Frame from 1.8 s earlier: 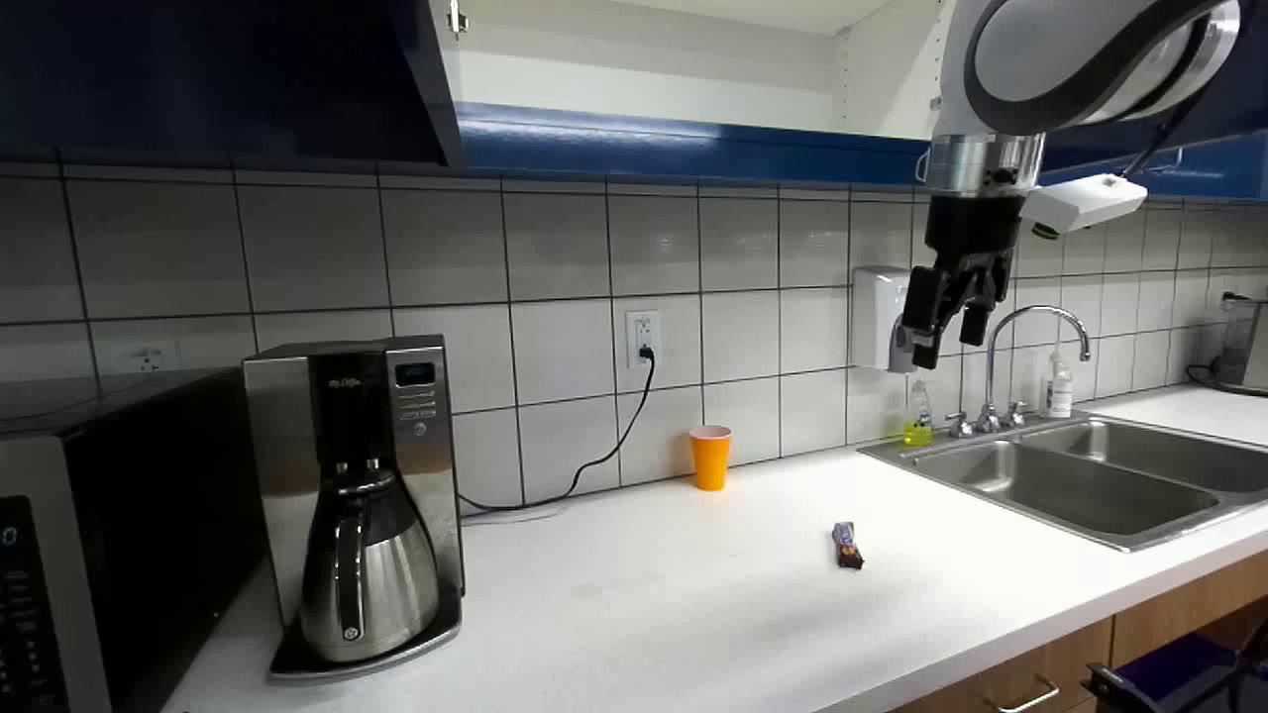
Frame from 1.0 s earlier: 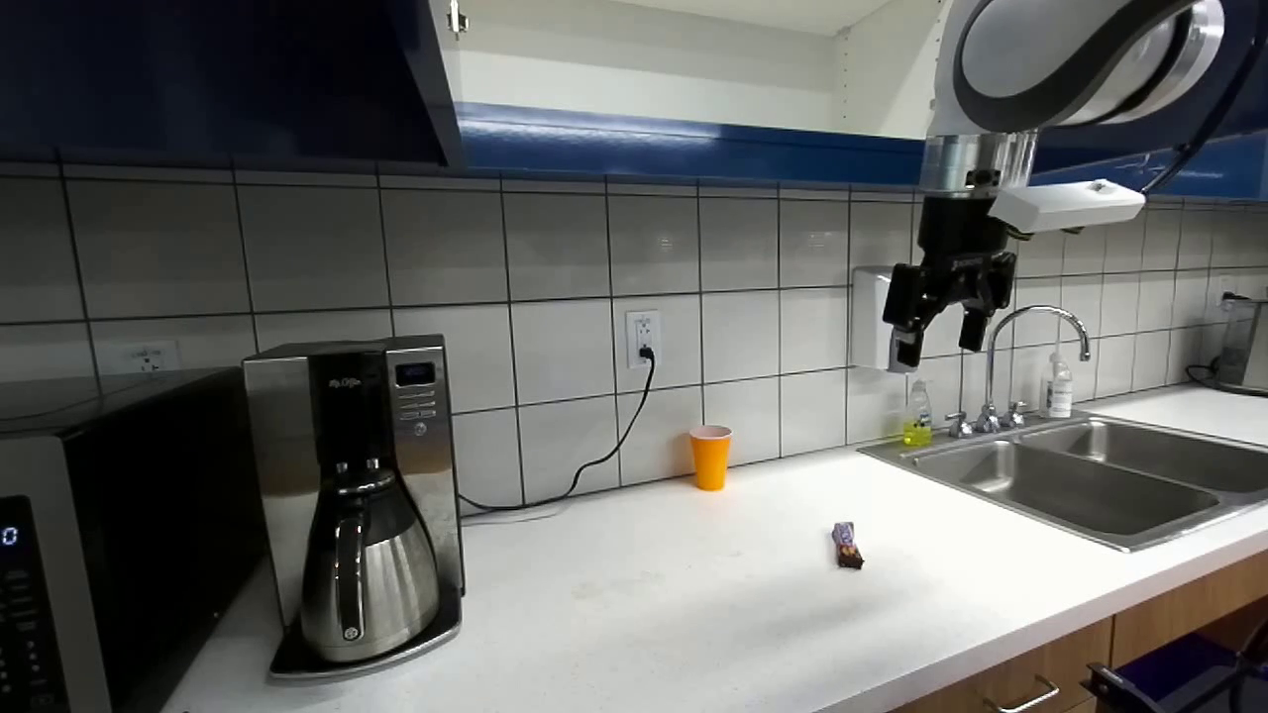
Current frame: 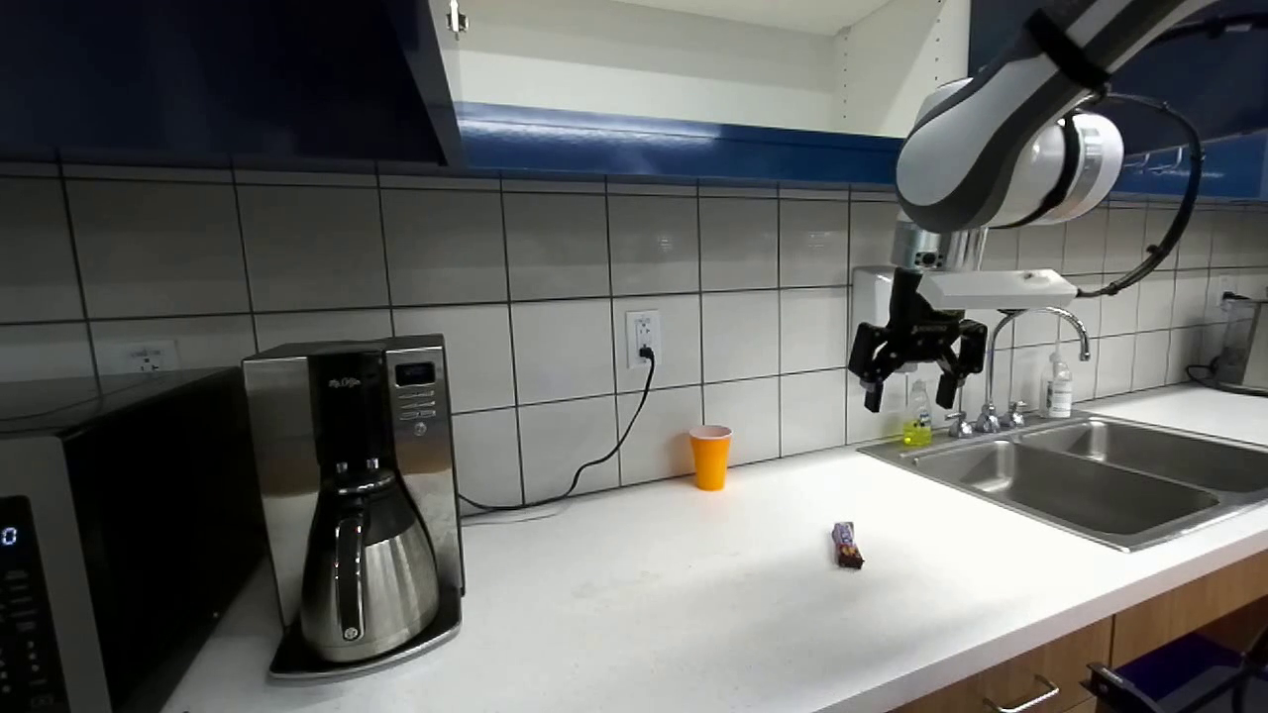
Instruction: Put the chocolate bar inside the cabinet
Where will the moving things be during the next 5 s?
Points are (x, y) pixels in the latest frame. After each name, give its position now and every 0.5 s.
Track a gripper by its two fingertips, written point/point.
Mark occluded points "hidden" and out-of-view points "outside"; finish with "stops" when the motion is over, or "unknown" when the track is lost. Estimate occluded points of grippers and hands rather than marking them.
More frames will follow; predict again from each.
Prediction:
gripper: (939, 404)/(876, 410) (921, 438)/(858, 442) (905, 468)/(844, 471) (900, 493)/(840, 497) (895, 513)/(836, 516) (884, 529)/(825, 529) (881, 537)/(823, 536) (881, 540)/(823, 539) (874, 545)/(825, 544) (855, 549)/(839, 549) (845, 544)/(832, 544)

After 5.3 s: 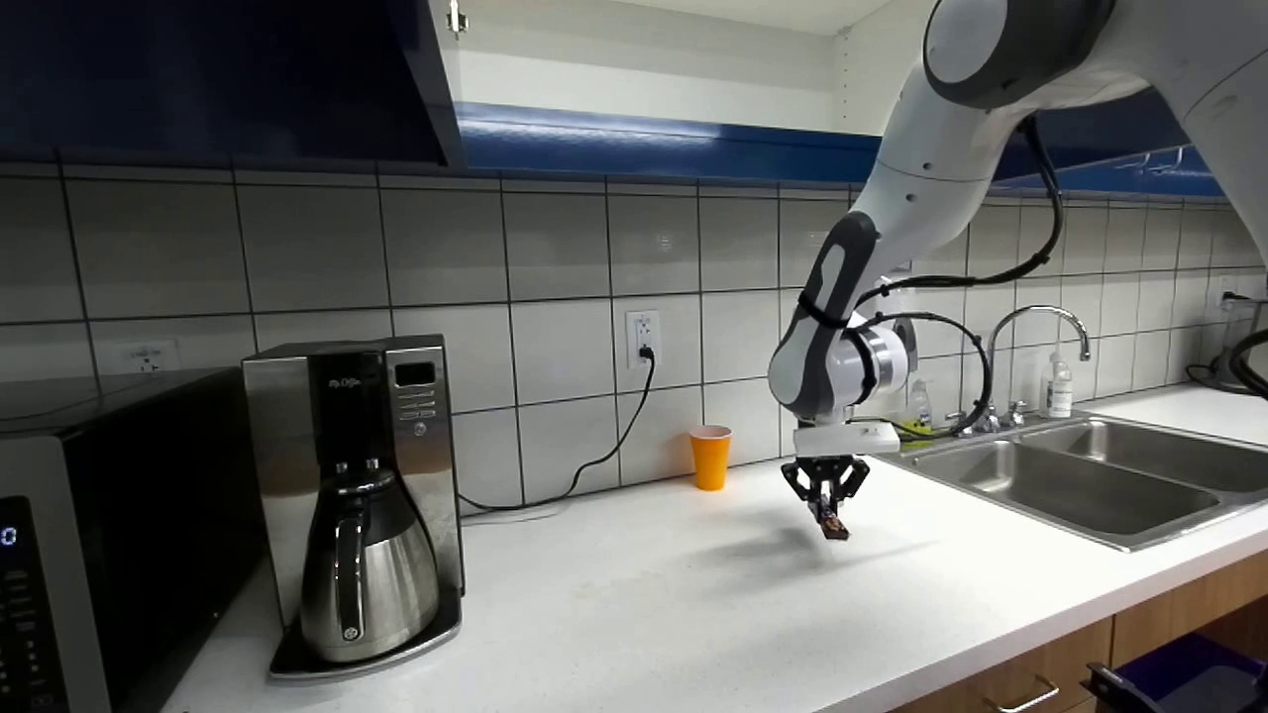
wrapped chocolate bar: (828, 519) (827, 502) (842, 481) (857, 427) (878, 314) (902, 160) (900, 46) (856, 5) (805, 13) (784, 37) (769, 69)
gripper: (833, 521)/(821, 523) (827, 502)/(817, 506) (843, 485)/(834, 491) (855, 432)/(846, 437) (877, 324)/(866, 329) (904, 153)/(892, 158) (904, 36)/(891, 41) (853, 3)/(842, 7) (801, 15)/(790, 19) (783, 38)/(772, 42) (769, 73)/(760, 77)

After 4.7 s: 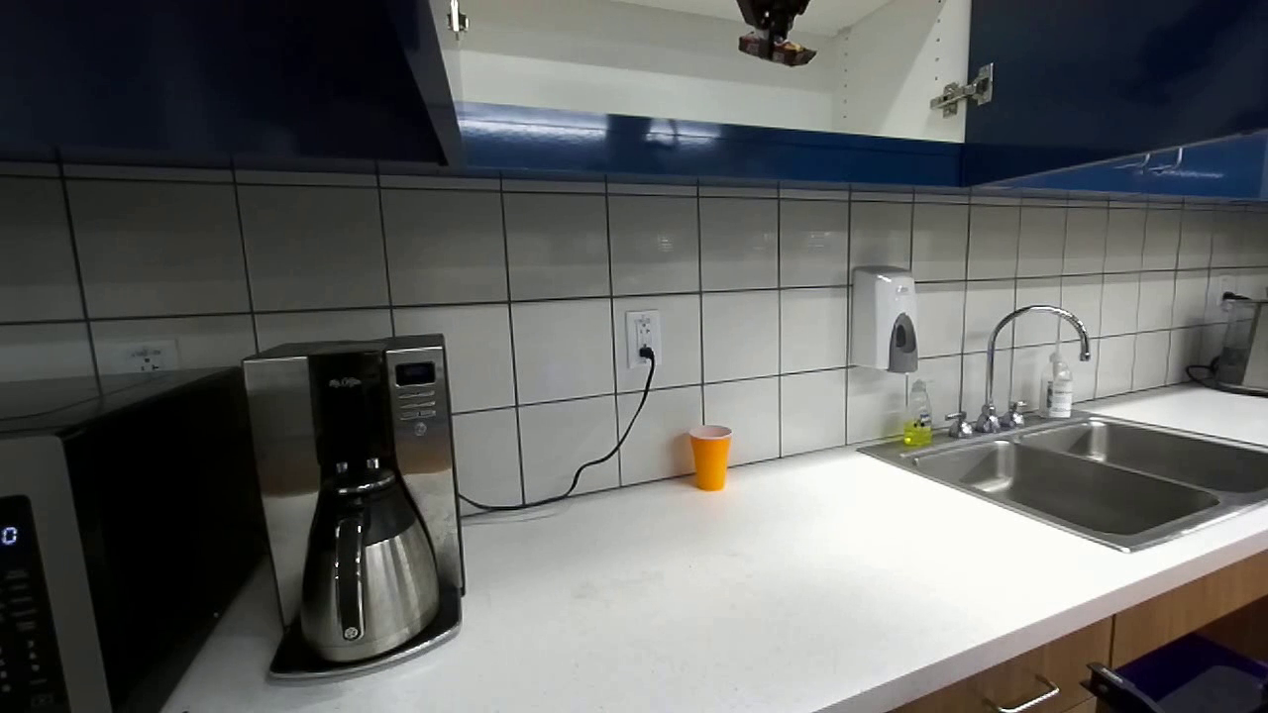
wrapped chocolate bar: (777, 49) (762, 87) (749, 107) (743, 107) (734, 113) (727, 121) stops
gripper: (777, 53)/(767, 56) (763, 90)/(753, 94) (750, 110)/(740, 114) (744, 110)/(735, 114) (736, 118)/(727, 121) (728, 121)/(719, 125) (732, 122)/(706, 131) (747, 99)/(703, 113) (754, 81)/(708, 94) (770, 56)/(721, 65) (822, 53)/(768, 58)

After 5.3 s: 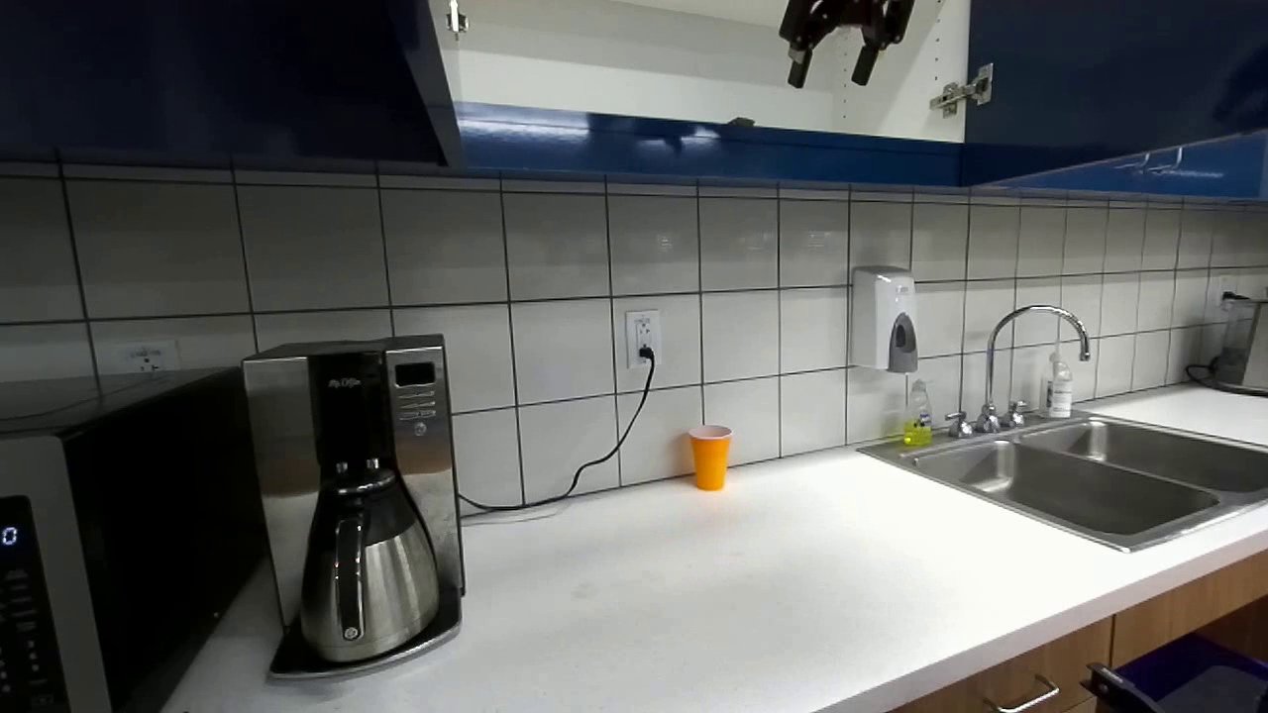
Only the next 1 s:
gripper: (855, 82)/(799, 86) (903, 169)/(848, 174) (934, 266)/(881, 279)

